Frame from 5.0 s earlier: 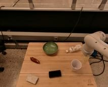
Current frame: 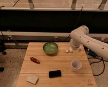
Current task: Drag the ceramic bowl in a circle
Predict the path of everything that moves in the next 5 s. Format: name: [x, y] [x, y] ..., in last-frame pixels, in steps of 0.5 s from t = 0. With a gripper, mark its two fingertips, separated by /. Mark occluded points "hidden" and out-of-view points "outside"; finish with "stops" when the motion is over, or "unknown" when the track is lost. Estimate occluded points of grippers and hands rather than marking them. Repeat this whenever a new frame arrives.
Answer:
robot's right gripper: [74, 56]/[69, 45] [73, 55]/[68, 45] [71, 55]/[65, 44] [70, 54]/[64, 44] [68, 54]/[62, 44] [67, 54]/[60, 44] [66, 54]/[59, 45] [65, 54]/[58, 46] [64, 54]/[57, 46] [64, 55]/[57, 47] [64, 55]/[57, 48]

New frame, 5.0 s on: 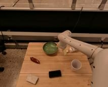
robot's right gripper: [64, 55]/[57, 48] [64, 56]/[56, 49] [64, 56]/[56, 49] [64, 56]/[56, 50] [64, 57]/[56, 50] [64, 57]/[56, 51] [64, 57]/[57, 51] [64, 58]/[57, 52] [65, 58]/[57, 52] [64, 58]/[57, 53] [64, 59]/[57, 54]

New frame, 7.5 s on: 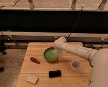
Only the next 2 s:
green ceramic bowl: [51, 55] [50, 55] [49, 55] [48, 53] [48, 51]
robot's right gripper: [58, 60]/[56, 59] [57, 60]/[55, 59] [57, 60]/[55, 59] [55, 57]/[52, 56] [56, 54]/[54, 53]

